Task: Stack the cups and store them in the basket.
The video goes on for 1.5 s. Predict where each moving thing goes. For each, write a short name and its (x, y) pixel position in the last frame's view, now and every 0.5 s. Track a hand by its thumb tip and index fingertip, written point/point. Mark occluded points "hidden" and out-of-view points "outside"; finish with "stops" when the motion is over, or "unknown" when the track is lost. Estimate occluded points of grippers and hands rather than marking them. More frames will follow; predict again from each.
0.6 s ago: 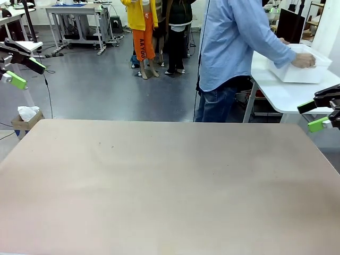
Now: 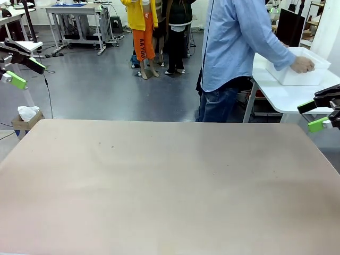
hand on the right: (312, 64)/(311, 70) (252, 81)/(249, 86) (225, 99)/(222, 102) (223, 101)/(220, 104)

